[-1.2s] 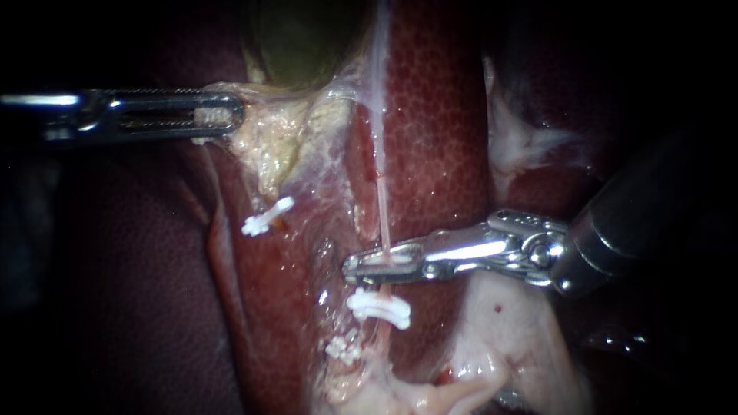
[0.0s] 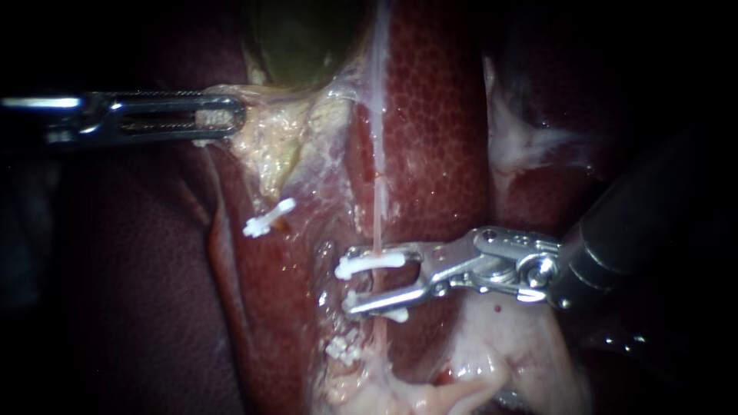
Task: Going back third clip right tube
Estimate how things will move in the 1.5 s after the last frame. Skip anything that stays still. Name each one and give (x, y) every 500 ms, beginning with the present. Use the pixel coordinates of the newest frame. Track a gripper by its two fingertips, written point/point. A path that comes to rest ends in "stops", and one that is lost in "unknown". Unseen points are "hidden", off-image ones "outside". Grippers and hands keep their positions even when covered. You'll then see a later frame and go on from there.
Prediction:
right gripper: (345, 254)/(346, 307) (370, 234)/(372, 292) (419, 215)/(421, 278) (444, 196)/(450, 266)

